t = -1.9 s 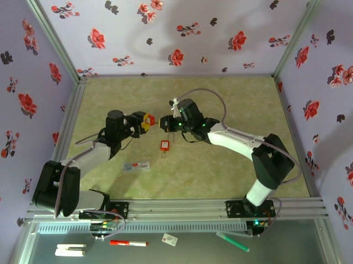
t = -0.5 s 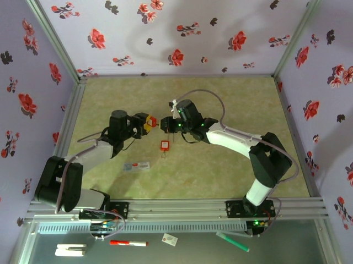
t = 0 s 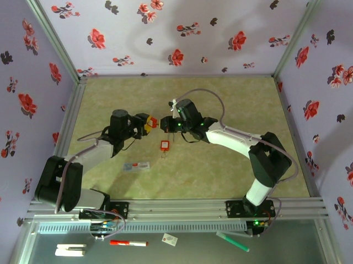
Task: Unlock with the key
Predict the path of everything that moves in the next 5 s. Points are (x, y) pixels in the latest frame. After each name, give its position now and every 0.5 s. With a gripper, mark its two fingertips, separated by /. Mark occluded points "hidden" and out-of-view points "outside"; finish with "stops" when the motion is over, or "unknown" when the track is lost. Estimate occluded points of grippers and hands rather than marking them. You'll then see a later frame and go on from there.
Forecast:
red padlock with key: (149, 120) (150, 120) (151, 118) (152, 116) (155, 116) (156, 116) (159, 115) (162, 109) (165, 103) (165, 105) (161, 114)
robot's left gripper: (151, 124)/(151, 118) (151, 123)/(151, 116) (154, 122)/(154, 116) (155, 119)/(155, 113) (158, 120)/(158, 114) (158, 119)/(159, 113) (161, 119)/(163, 113) (163, 115)/(164, 109) (174, 112)/(174, 112) (161, 119)/(164, 107) (158, 126)/(163, 111)
robot's right gripper: (160, 124)/(161, 124) (160, 124)/(160, 124) (161, 124)/(161, 123) (160, 120)/(161, 120) (165, 121)/(165, 121) (164, 121)/(165, 121) (167, 121)/(167, 121) (167, 115)/(167, 115) (167, 106)/(167, 106) (172, 111)/(173, 111) (166, 119)/(166, 119)

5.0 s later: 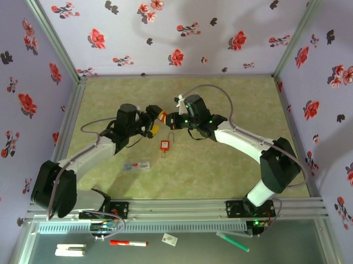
red padlock with key: (161, 114) (160, 117) (160, 117) (160, 117) (161, 118) (157, 114) (155, 109) (157, 109) (158, 110) (159, 112) (159, 107)
robot's left gripper: (158, 126)/(163, 111) (160, 122)/(163, 110) (163, 118)/(163, 116) (163, 120)/(164, 115) (162, 121)/(164, 116) (157, 116)/(158, 111) (156, 108)/(156, 104) (157, 112)/(158, 107) (159, 113)/(161, 109) (160, 114)/(162, 110) (160, 109)/(161, 105)
robot's right gripper: (166, 120)/(166, 120) (166, 124)/(167, 124) (167, 123)/(167, 123) (165, 121)/(169, 122) (167, 124)/(167, 124) (163, 118)/(163, 118) (168, 109)/(168, 109) (165, 116)/(168, 118) (166, 123)/(169, 123) (166, 123)/(167, 123) (167, 118)/(167, 118)

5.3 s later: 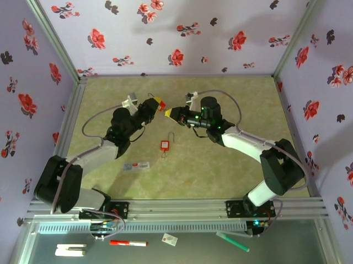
red padlock with key: (158, 103) (163, 100) (163, 99) (165, 102) (166, 105) (167, 107) (168, 109) (169, 112) (164, 99) (162, 96) (170, 117)
robot's left gripper: (159, 104)/(161, 100) (162, 97)/(163, 95) (163, 98)/(164, 96) (166, 100)/(169, 98) (166, 104)/(169, 101) (165, 104)/(168, 101) (165, 109)/(169, 106) (169, 112)/(173, 109) (165, 99)/(167, 96) (163, 95)/(165, 93) (168, 115)/(173, 117)
robot's right gripper: (168, 113)/(168, 113) (173, 101)/(173, 101) (180, 101)/(182, 106) (170, 114)/(175, 114) (171, 116)/(172, 116) (171, 114)/(171, 114) (169, 119)/(169, 119) (174, 120)/(174, 120) (173, 106)/(173, 106) (172, 101)/(172, 102) (198, 94)/(203, 99)

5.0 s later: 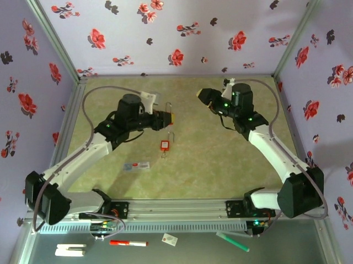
red padlock with key: (170, 117) (172, 129) (172, 131) (174, 133) (179, 140) (181, 143) (183, 144) stops
robot's left gripper: (168, 115)/(173, 116) (171, 128)/(176, 131) (171, 128)/(176, 131) (172, 130)/(177, 133) (175, 142)/(180, 145) (180, 142)/(185, 144) (191, 144)/(197, 146) (188, 146)/(194, 147) (182, 144)/(188, 145) (177, 142)/(192, 142) (149, 111)/(168, 105)
robot's right gripper: (198, 94)/(203, 99) (177, 110)/(182, 111) (174, 116)/(178, 117) (177, 119)/(177, 119) (186, 116)/(194, 120) (206, 113)/(222, 122) (219, 118)/(235, 127) (220, 121)/(237, 130) (221, 123)/(237, 132) (221, 124)/(238, 133) (226, 128)/(244, 136)

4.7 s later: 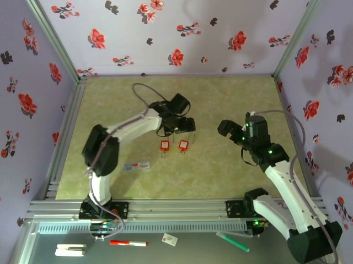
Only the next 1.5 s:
robot's left gripper: (175, 132)/(191, 129) (114, 110)/(133, 103) (85, 138)/(105, 132) (96, 127)/(115, 125)
robot's right gripper: (223, 125)/(239, 134) (234, 128)/(254, 135) (245, 133)/(265, 139) (243, 125)/(262, 130)

